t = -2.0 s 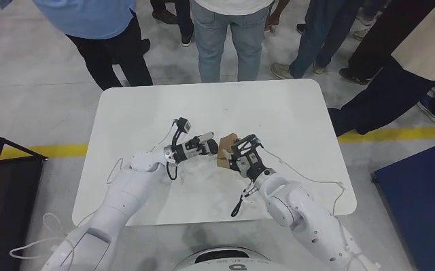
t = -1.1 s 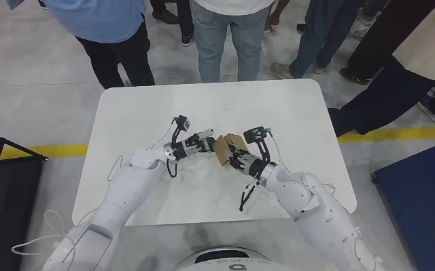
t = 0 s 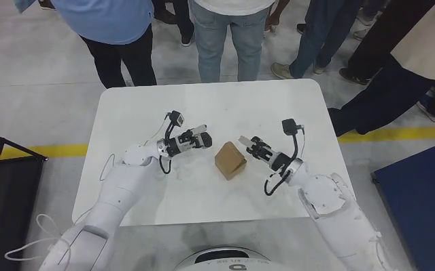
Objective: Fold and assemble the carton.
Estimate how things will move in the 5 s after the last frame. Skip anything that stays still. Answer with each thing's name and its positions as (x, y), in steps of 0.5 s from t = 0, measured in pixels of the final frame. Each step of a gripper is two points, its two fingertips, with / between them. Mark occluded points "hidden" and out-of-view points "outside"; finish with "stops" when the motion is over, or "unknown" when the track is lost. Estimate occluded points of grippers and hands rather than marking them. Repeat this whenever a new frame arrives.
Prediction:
robot's left gripper: (211, 139)/(206, 127) (206, 153)/(203, 140) (215, 160)/(219, 146) (216, 143)/(220, 130) (209, 158)/(213, 144) (212, 148)/(219, 137) (213, 144)/(219, 135) (201, 158)/(219, 158) (204, 159)/(225, 160) stops
robot's right gripper: (240, 137)/(250, 142) (249, 138)/(259, 144) (242, 144)/(249, 151) (244, 162)/(245, 166) (250, 150)/(253, 154) (239, 156)/(239, 159) (243, 163)/(242, 164) (244, 163)/(248, 164) (239, 162)/(249, 162) (236, 162)/(248, 161) (235, 163)/(246, 162)

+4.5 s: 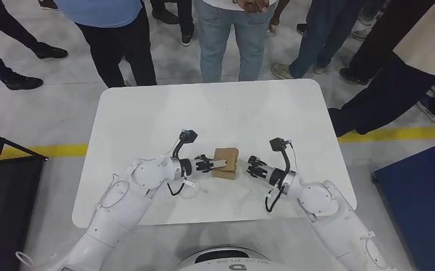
robot's left gripper: (205, 161)/(227, 163) (206, 160)/(227, 162) (208, 160)/(228, 162) (208, 159)/(229, 160) (209, 158)/(230, 159) (209, 158)/(230, 159) (209, 158)/(230, 159) (211, 154)/(231, 154) (176, 145)/(188, 146) stops
robot's right gripper: (236, 162)/(248, 161) (235, 163)/(246, 162) (240, 159)/(251, 158) (236, 159)/(245, 158) (233, 159)/(243, 159) (235, 153)/(248, 152) (233, 153)/(243, 153) (236, 148)/(245, 148) (223, 151)/(223, 151) (223, 153)/(223, 153) (222, 155)/(222, 155)

